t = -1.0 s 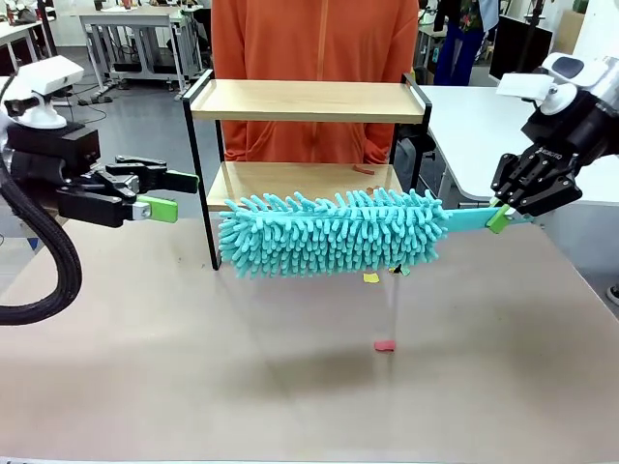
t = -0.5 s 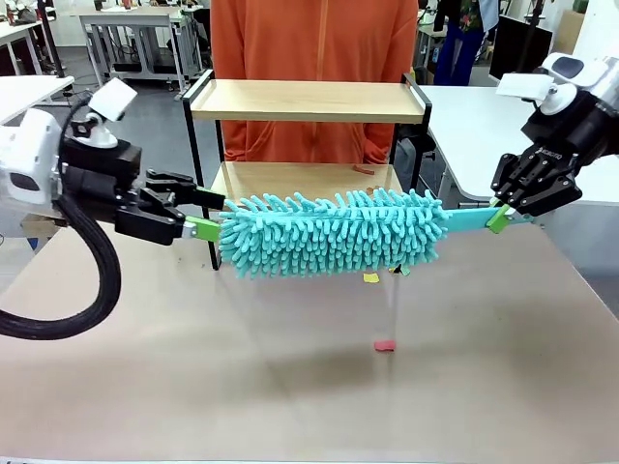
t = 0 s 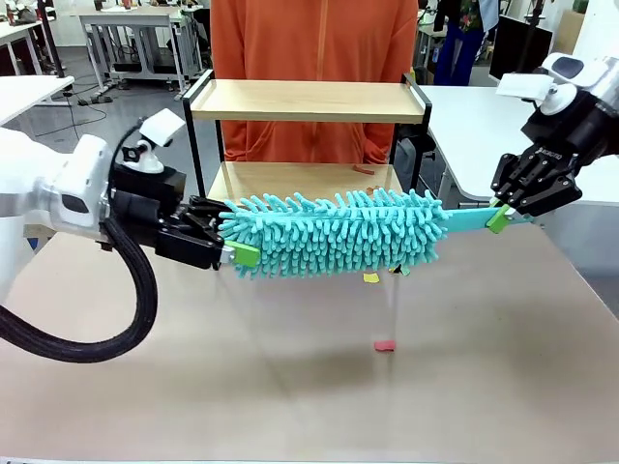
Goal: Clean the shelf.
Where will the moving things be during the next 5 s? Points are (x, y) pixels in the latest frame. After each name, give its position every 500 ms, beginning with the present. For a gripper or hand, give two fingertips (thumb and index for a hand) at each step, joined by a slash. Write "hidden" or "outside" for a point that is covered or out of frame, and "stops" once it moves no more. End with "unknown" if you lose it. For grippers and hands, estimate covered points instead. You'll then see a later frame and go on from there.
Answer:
turquoise microfiber duster: (360, 230) (363, 233) (366, 237) (368, 239) (368, 240) (373, 242) (377, 244) (363, 213) (282, 92) (143, 21) (74, 52)
robot's left gripper: (259, 259)/(266, 230) (293, 267)/(298, 239) (303, 267)/(307, 246) (306, 259)/(307, 252) (305, 258)/(305, 253) (303, 258)/(304, 253) (304, 259)/(305, 254) (303, 258)/(304, 252) (236, 101)/(236, 99) (115, 20)/(110, 19) (43, 59)/(35, 58)
robot's right gripper: (484, 226)/(489, 230) (486, 226)/(491, 229) (487, 226)/(492, 229) (488, 228)/(493, 231) (488, 228)/(493, 232) (488, 210)/(523, 229) (559, 137)/(607, 153) (608, 103)/outside (599, 106)/outside stops

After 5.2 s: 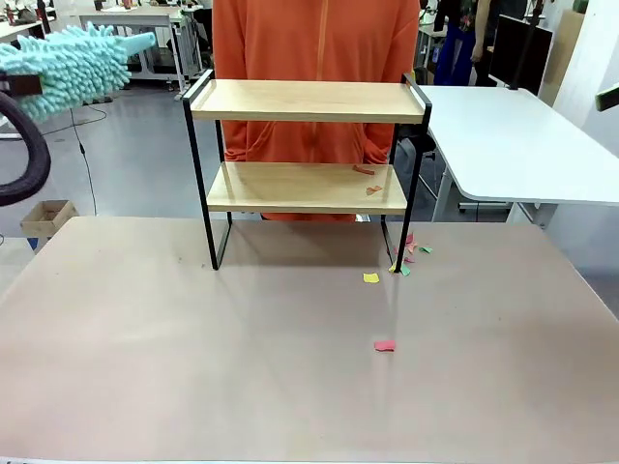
turquoise microfiber duster: (64, 71) (69, 120) (68, 132) (68, 133) (69, 134) (70, 134) (82, 138) (85, 138) (89, 137) (63, 141) hidden
human hand: outside outside outside outside (110, 102)/(128, 120) (108, 102)/(128, 120) (118, 102)/(135, 119) (122, 101)/(138, 119) (126, 103)/(143, 120) (109, 109)/(128, 128) (235, 135)/(236, 145)
robot's left gripper: (43, 82)/(34, 81) (55, 139)/(46, 138) (60, 148)/(51, 148) (60, 148)/(51, 148) (60, 148)/(51, 148) (68, 149)/(42, 147) (59, 125)/(29, 122) outside outside outside outside

